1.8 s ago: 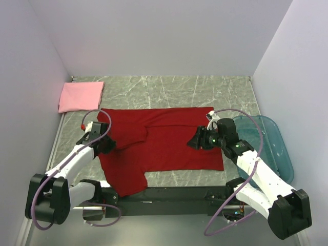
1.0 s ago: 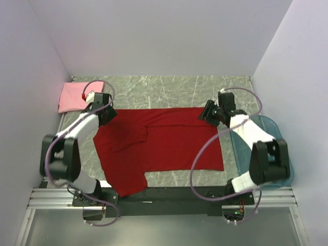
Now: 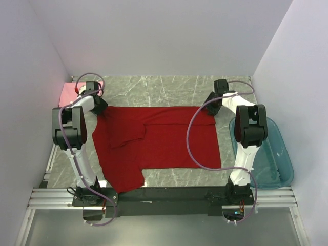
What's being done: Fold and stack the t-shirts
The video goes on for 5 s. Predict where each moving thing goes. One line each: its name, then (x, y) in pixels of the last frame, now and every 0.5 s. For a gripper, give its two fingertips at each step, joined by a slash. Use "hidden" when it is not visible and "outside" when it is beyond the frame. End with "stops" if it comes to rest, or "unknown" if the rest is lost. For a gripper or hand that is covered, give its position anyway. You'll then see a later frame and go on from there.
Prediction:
red t-shirt: (150, 142) (150, 142) (150, 142) (150, 142) (151, 138) (153, 134) (153, 134) (153, 134) (153, 134) (153, 134) (151, 136)
robot's left gripper: (100, 112)/(105, 107) (95, 107)/(103, 98) (113, 115)/(121, 111) (112, 115)/(119, 111) (114, 109)/(124, 104) (108, 105)/(120, 96) (95, 135)/(107, 125) (102, 153)/(108, 148) (104, 154)/(109, 151) (106, 153)/(106, 153) (103, 155)/(103, 154)
robot's right gripper: (202, 110)/(208, 114) (206, 109)/(212, 112) (200, 115)/(205, 116) (207, 120)/(212, 121) (212, 113)/(217, 115) (213, 104)/(221, 106) (200, 127)/(211, 130) (204, 142)/(215, 144) (208, 144)/(219, 147) (214, 147)/(223, 150) (215, 154)/(223, 158)

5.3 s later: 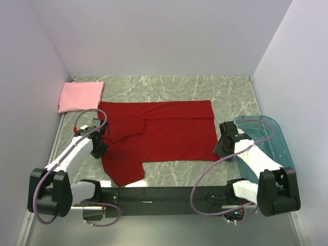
red t-shirt: (150, 136) (149, 137) (149, 137) (149, 137) (149, 137) (148, 135) (148, 129) (148, 126) stops
robot's left gripper: (101, 155)/(102, 155) (100, 155)/(100, 155) (100, 155)/(100, 155) (100, 154)/(100, 154) (99, 155)/(99, 154) (95, 149)/(96, 149) (95, 138)/(96, 138) (97, 128)/(97, 127) (98, 127)/(98, 127) (98, 126)/(98, 126) (91, 126)/(100, 119)
robot's right gripper: (216, 155)/(224, 159) (214, 156)/(221, 160) (214, 155)/(221, 160) (212, 160)/(220, 164) (215, 161)/(215, 161) (216, 146)/(216, 146) (215, 136)/(215, 136) (215, 133)/(215, 133) (215, 133)/(215, 133) (214, 129)/(214, 129) (210, 126)/(218, 129)

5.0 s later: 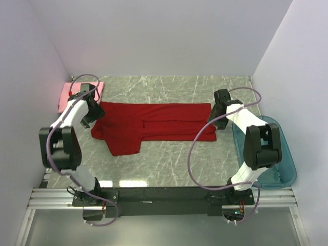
robot's left gripper: (90, 126)/(100, 118) (101, 156)/(114, 145) (114, 155)/(117, 152) (117, 127)/(117, 127) (122, 107)/(122, 107) (122, 102)/(122, 102) (114, 108)/(124, 100) (96, 130)/(105, 121) (94, 140)/(99, 135) (92, 142)/(100, 134) (90, 139)/(100, 128)
robot's right gripper: (210, 125)/(218, 128) (201, 127)/(211, 130) (200, 132)/(210, 134) (200, 133)/(210, 135) (199, 133)/(209, 135) (195, 134)/(202, 136) (194, 133)/(200, 134) (194, 134)/(200, 134) (196, 130)/(201, 131) (200, 117)/(206, 119) (199, 127)/(206, 129)

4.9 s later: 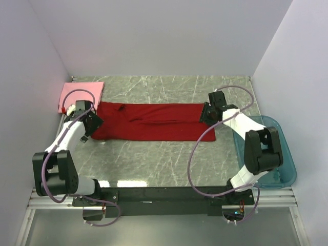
red t-shirt: (153, 122) (152, 125) (150, 128) stops
robot's left gripper: (88, 138)/(99, 125) (96, 140)/(98, 137) (88, 150)/(90, 147) (85, 144)/(94, 129) (115, 128)/(126, 115) (126, 123)/(136, 113) (133, 113)/(143, 103) (128, 107)/(139, 96) (133, 121)/(143, 113) (142, 114)/(154, 107) (120, 121)/(133, 112)
robot's right gripper: (199, 122)/(206, 124) (203, 132)/(209, 135) (204, 135)/(210, 138) (203, 134)/(214, 138) (196, 134)/(208, 137) (195, 136)/(207, 139) (196, 136)/(207, 139) (195, 137)/(205, 139) (194, 137)/(205, 139) (194, 138)/(204, 140) (190, 136)/(196, 136)

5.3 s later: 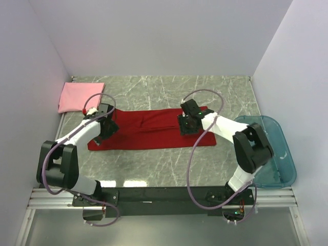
red t-shirt: (152, 129) (156, 128) (160, 127) (164, 127) (165, 127) (167, 128) (158, 133) (155, 134) stops
robot's left gripper: (102, 142)/(114, 132) (105, 131)/(117, 124) (117, 107)/(132, 103) (115, 95)/(131, 92) (124, 97)/(137, 92) (127, 109)/(139, 104) (131, 101)/(145, 98) (135, 90)/(149, 86) (127, 109)/(143, 102) (124, 171)/(139, 165) (132, 179)/(143, 176)
robot's right gripper: (181, 135)/(188, 133) (178, 151)/(185, 148) (158, 178)/(164, 172) (165, 159)/(172, 154) (178, 146)/(188, 143) (178, 149)/(185, 146) (156, 165)/(162, 160) (157, 155)/(166, 151) (185, 169)/(194, 168) (185, 172)/(190, 171) (187, 172)/(187, 172)

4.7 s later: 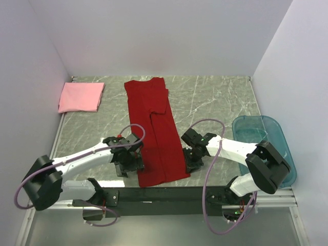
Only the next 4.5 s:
red t-shirt: (155, 134) (155, 134) (155, 134) (155, 130) (152, 117) (151, 115) stops
robot's left gripper: (128, 176)/(142, 171) (134, 180)/(143, 178) (140, 182)/(140, 181) (141, 176)/(141, 176) (131, 137)/(131, 137) (130, 126)/(130, 126) (130, 125)/(131, 124) (121, 119)/(134, 113) (141, 134)/(144, 133) (143, 140)/(146, 138)
robot's right gripper: (186, 172)/(189, 172) (187, 172)/(187, 172) (187, 173)/(187, 172) (186, 166)/(186, 166) (178, 129)/(178, 129) (175, 120)/(175, 120) (174, 120)/(175, 120) (172, 115)/(177, 115) (157, 124)/(158, 124) (153, 129)/(154, 129)

